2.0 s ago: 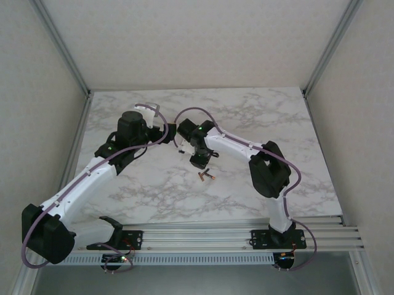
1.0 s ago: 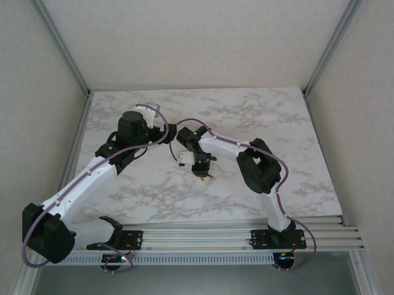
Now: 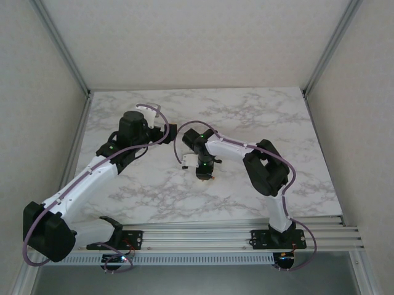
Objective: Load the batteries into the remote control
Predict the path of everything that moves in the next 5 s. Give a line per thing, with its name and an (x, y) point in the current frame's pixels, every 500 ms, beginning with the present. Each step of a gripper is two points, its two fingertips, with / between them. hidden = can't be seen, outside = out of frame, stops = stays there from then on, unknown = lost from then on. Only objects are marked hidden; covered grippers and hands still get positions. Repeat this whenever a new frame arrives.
robot's left gripper: (151, 120)/(173, 124) (151, 120)/(173, 124) (151, 120)/(173, 125) (159, 130)/(179, 127) (175, 146)/(189, 142) (181, 144)/(192, 140) (182, 144)/(192, 140) (182, 146)/(190, 143) stops
robot's right gripper: (204, 176)/(205, 169) (203, 174)/(204, 169) (204, 165)/(204, 164) (208, 134)/(209, 133) (207, 139)/(207, 139) (207, 143)/(207, 143) (207, 144)/(208, 144) (209, 143)/(209, 143) (208, 145)/(209, 145) (207, 145)/(212, 146) (208, 137)/(211, 138)

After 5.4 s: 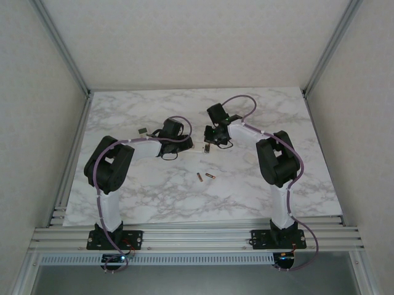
robot's right gripper: (209, 140)/(210, 141) (211, 146)/(212, 146) (209, 142)/(212, 142) (207, 140)/(210, 141) (209, 143)/(210, 143) (209, 138)/(218, 137) (215, 143)/(221, 135) (214, 141)/(218, 133) (214, 142)/(219, 135) (215, 142)/(221, 140) (222, 143)/(222, 143)

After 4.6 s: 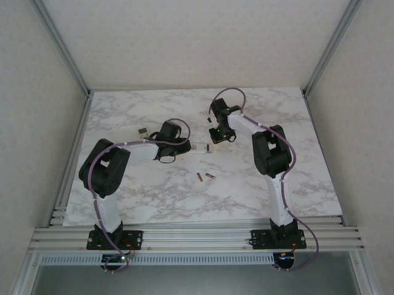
black and copper battery: hidden hidden hidden (231, 176) (231, 176) (231, 176) (225, 167) (216, 155) (209, 146) stops
robot's left gripper: (181, 148)/(188, 146) (175, 144)/(184, 141) (163, 140)/(180, 138) (160, 134)/(178, 134) (154, 144)/(172, 148) (154, 144)/(173, 148) (154, 144)/(173, 148) (161, 130)/(179, 128) (178, 143)/(190, 140) (181, 144)/(191, 142) (182, 144)/(190, 142)
robot's right gripper: (217, 141)/(220, 140) (223, 146)/(223, 146) (233, 173)/(233, 171) (230, 175)/(231, 167) (238, 171)/(246, 177) (232, 169)/(238, 177) (234, 174)/(236, 176) (225, 150)/(225, 150) (210, 141)/(210, 141) stops

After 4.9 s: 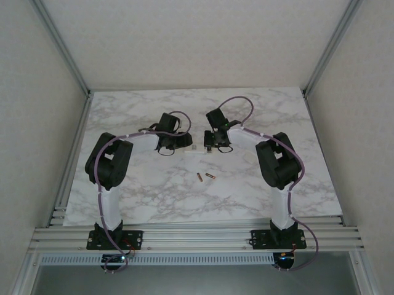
robot's right gripper: (210, 143)/(210, 143) (209, 145)/(212, 145) (210, 144)/(215, 145) (211, 145)/(212, 146) (211, 148)/(211, 148) (211, 153)/(213, 153) (208, 145)/(211, 146) (208, 146)/(211, 147) (210, 147)/(212, 147) (210, 149)/(212, 150) (210, 150)/(210, 150)

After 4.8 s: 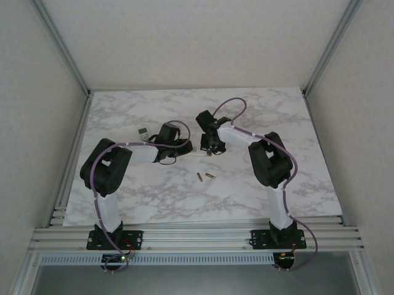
robot's left gripper: (184, 149)/(190, 147) (184, 151)/(190, 148) (183, 152)/(190, 150) (183, 153)/(189, 150) (183, 153)/(189, 150) (183, 153)/(189, 150) (183, 153)/(190, 150) (183, 153)/(190, 150) (183, 153)/(190, 151) (183, 153)/(190, 151) (175, 148)/(191, 143)
robot's right gripper: (211, 150)/(211, 150) (210, 153)/(210, 153) (209, 151)/(211, 152) (209, 155)/(213, 156) (209, 156)/(214, 157) (207, 155)/(213, 156) (210, 151)/(213, 152) (211, 154)/(214, 154) (211, 155)/(212, 156) (211, 156)/(212, 156) (234, 140)/(248, 143)

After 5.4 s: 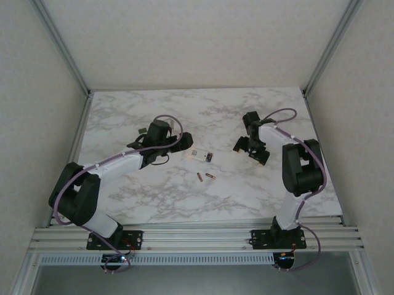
white battery cover: (250, 158) hidden hidden (208, 160) stops
robot's left gripper: (172, 144)/(189, 139) (169, 144)/(187, 139) (153, 137)/(172, 133) (141, 137)/(161, 133) (142, 137)/(162, 133) (142, 137)/(162, 133) (153, 141)/(171, 136) (174, 149)/(187, 147) (177, 152)/(188, 151) stops
robot's right gripper: (240, 153)/(258, 162) (245, 156)/(254, 160) (204, 150)/(212, 144) (205, 160)/(208, 152) (207, 160)/(211, 150) (205, 161)/(212, 148) (210, 146)/(223, 145) (209, 156)/(218, 158) (208, 152)/(217, 155) (207, 150)/(218, 153) (210, 157)/(215, 159)

